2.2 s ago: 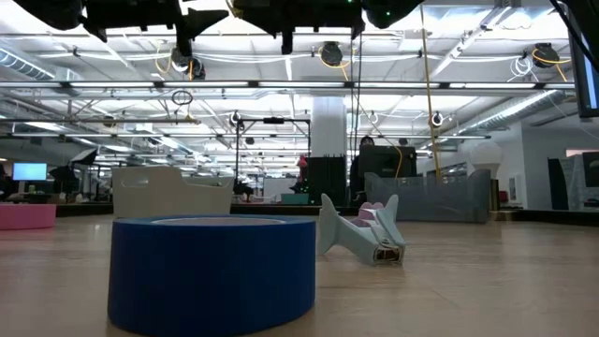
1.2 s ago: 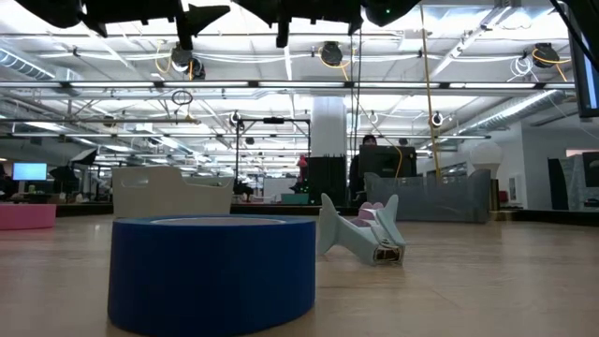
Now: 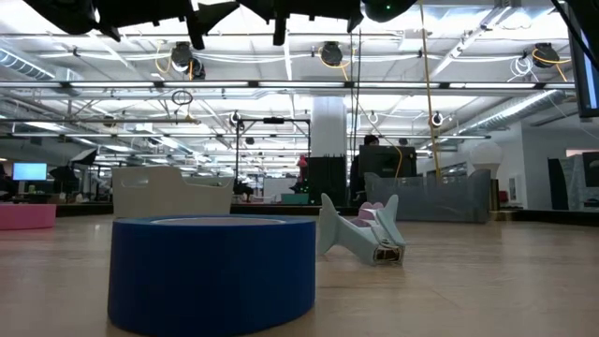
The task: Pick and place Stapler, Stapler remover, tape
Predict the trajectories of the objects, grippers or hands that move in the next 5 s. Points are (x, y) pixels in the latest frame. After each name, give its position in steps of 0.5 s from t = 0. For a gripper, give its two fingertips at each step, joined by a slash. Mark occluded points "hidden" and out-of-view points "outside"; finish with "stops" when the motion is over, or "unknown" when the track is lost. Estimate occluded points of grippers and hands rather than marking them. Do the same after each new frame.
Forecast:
small yellow item: hidden hidden hidden (231, 3) (223, 19) (203, 102) (197, 153) hidden hidden hidden hidden
robot's left gripper: (239, 1)/outside outside outside outside (234, 10)/(234, 3) (211, 109)/(215, 104) (203, 157)/(208, 154) (197, 182)/(203, 180) (193, 189)/(199, 187) (190, 189)/(203, 186) (211, 144)/(222, 133)
robot's right gripper: outside outside outside outside/(232, 0) (235, 15)/(241, 39) (244, 41)/(252, 63) stops

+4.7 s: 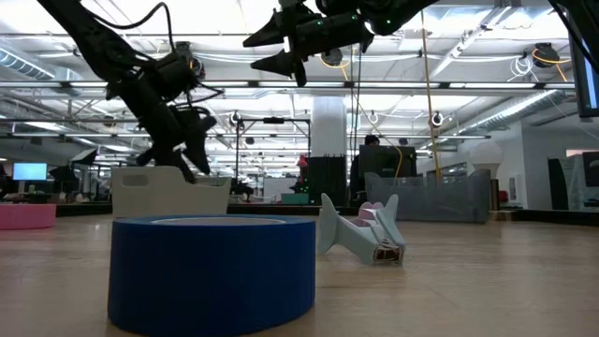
robot's left gripper: (197, 180)/(211, 174) (212, 118)/(222, 106) (210, 64)/(209, 46) (188, 28)/(180, 7) (172, 19)/outside (165, 29)/(147, 3) (147, 36)/(124, 8) (145, 31)/(121, 3) stops
robot's right gripper: (245, 41)/(252, 62) (246, 45)/(254, 67) (243, 37)/(250, 60) (244, 11)/(251, 35) outside outside outside/(340, 5) outside/(401, 23) outside outside outside

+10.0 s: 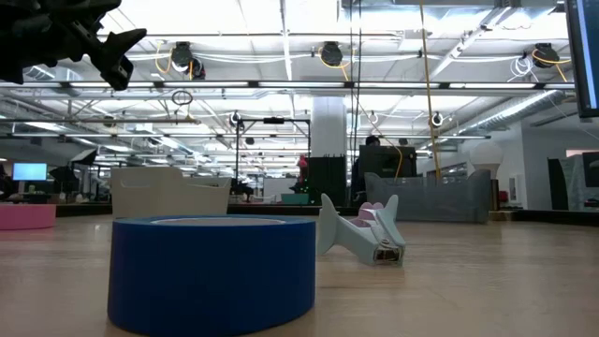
small green tape roll: hidden hidden hidden hidden (514, 59) (376, 66) (309, 48) (294, 21) stops
robot's left gripper: (145, 32)/(122, 3) (145, 32)/(122, 3) (153, 40)/(136, 11) (156, 35)/(141, 5) (168, 51)/(156, 20) (186, 30)/outside (235, 22)/outside (277, 22)/outside (308, 20)/outside (314, 18)/outside (313, 13)/(313, 2)
robot's right gripper: outside outside outside outside (503, 53)/(513, 67) (368, 64)/(372, 77) (302, 44)/(304, 57) (289, 16)/(290, 29) (288, 11)/(289, 25) stops

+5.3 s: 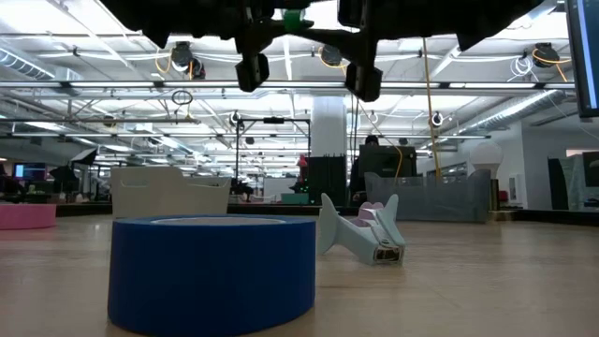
small green tape roll: (294, 19) (272, 88) (210, 142) hidden hidden hidden hidden hidden hidden hidden hidden
robot's left gripper: (311, 25)/(311, 13) (289, 97)/(291, 87) (218, 149)/(222, 145) (178, 163)/(183, 162) (174, 189)/(177, 190) (162, 196)/(163, 197) (162, 197)/(163, 198) (161, 196)/(164, 199) (183, 154)/(189, 151) (172, 103)/(177, 92) (163, 82)/(164, 66)
robot's right gripper: outside/(294, 25) outside/(322, 28) outside/(322, 28) outside/(321, 27) outside/(320, 26) outside/(321, 27) outside/(321, 27) outside/(321, 27) outside/(321, 27) outside/(342, 33) (531, 56)/(544, 92)

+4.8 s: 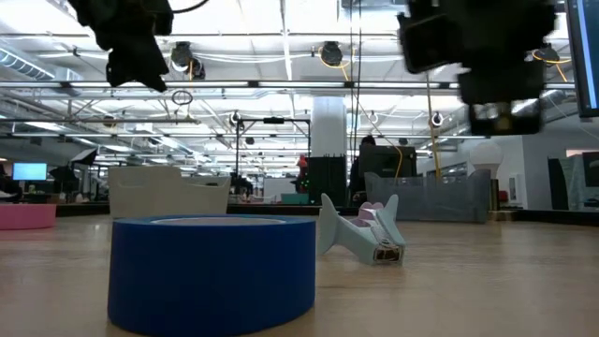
robot's left gripper: (166, 90)/(168, 76) (154, 93)/(154, 77) (152, 111)/(152, 96) stops
robot's right gripper: (470, 55)/(478, 98) (587, 80)/outside outside outside outside outside outside outside outside outside outside

